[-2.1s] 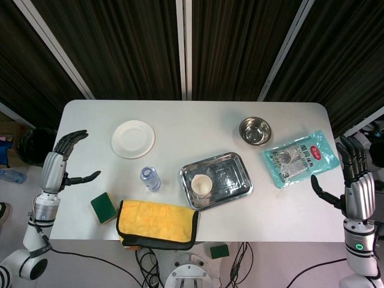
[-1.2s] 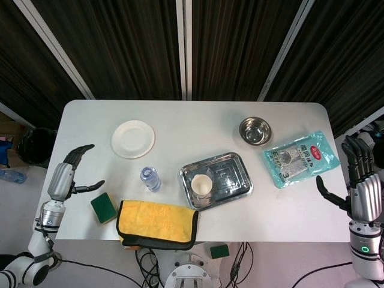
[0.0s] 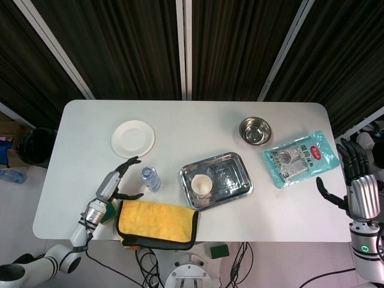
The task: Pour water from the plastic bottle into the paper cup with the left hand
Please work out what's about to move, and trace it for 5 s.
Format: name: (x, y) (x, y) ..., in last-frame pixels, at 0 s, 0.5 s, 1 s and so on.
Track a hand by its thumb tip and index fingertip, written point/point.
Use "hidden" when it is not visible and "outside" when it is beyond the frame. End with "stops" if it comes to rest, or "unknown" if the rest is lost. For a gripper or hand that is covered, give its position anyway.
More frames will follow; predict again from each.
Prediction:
clear plastic bottle: (151, 179) (151, 179) (151, 179) (151, 179) (151, 179) (150, 179) (146, 177) (145, 176) (145, 176) (149, 175) (156, 171)
left hand: (143, 194)/(141, 161) (153, 196)/(154, 164) (157, 194)/(158, 169) (158, 191)/(161, 170) (159, 185)/(161, 174) (159, 185)/(160, 177) (157, 182)/(156, 177) (156, 182)/(156, 177) (156, 183)/(156, 174) (159, 184)/(162, 170) (164, 181)/(170, 164)
right hand: (318, 178)/(337, 145) (322, 177)/(342, 144) (325, 178)/(345, 146) (325, 178)/(345, 145) (326, 177)/(345, 145) (325, 177)/(345, 145) (324, 177)/(344, 145) (326, 177)/(346, 145) (328, 177)/(349, 145) (331, 177)/(352, 145) (335, 175)/(358, 144)

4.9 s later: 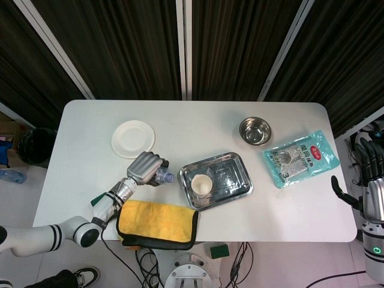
clear plastic bottle: (154, 172) (166, 169) (169, 167) (171, 167) (173, 166) (175, 166) (176, 166) (176, 166) (176, 166) (177, 168) (171, 165)
left hand: (162, 182)/(168, 165) (172, 177)/(178, 161) (176, 176)/(182, 163) (178, 177)/(184, 164) (179, 177)/(185, 164) (181, 177)/(188, 166) (182, 177)/(188, 166) (182, 177)/(188, 166) (182, 177)/(188, 166) (184, 178)/(190, 164) (181, 173)/(181, 156)
right hand: (334, 176)/(356, 145) (340, 173)/(366, 142) (340, 173)/(367, 141) (341, 173)/(368, 141) (343, 173)/(369, 141) (343, 172)/(370, 140) (344, 172)/(371, 140) (343, 172)/(368, 140) (342, 172)/(368, 140) (340, 172)/(366, 140) (338, 172)/(363, 140)

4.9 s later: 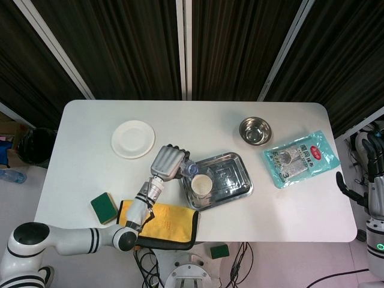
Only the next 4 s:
clear plastic bottle: (178, 166) (144, 160) (126, 160) (124, 165) (126, 166) stops
left hand: (187, 176)/(189, 157) (157, 163)/(151, 149) (141, 162)/(137, 158) (137, 166)/(133, 163) (138, 167)/(135, 165) (139, 168)/(136, 165) (139, 169)/(138, 164) (142, 173)/(139, 156) (136, 172)/(132, 145)
right hand: (338, 172)/(364, 140) (335, 172)/(359, 140) (333, 173)/(355, 141) stops

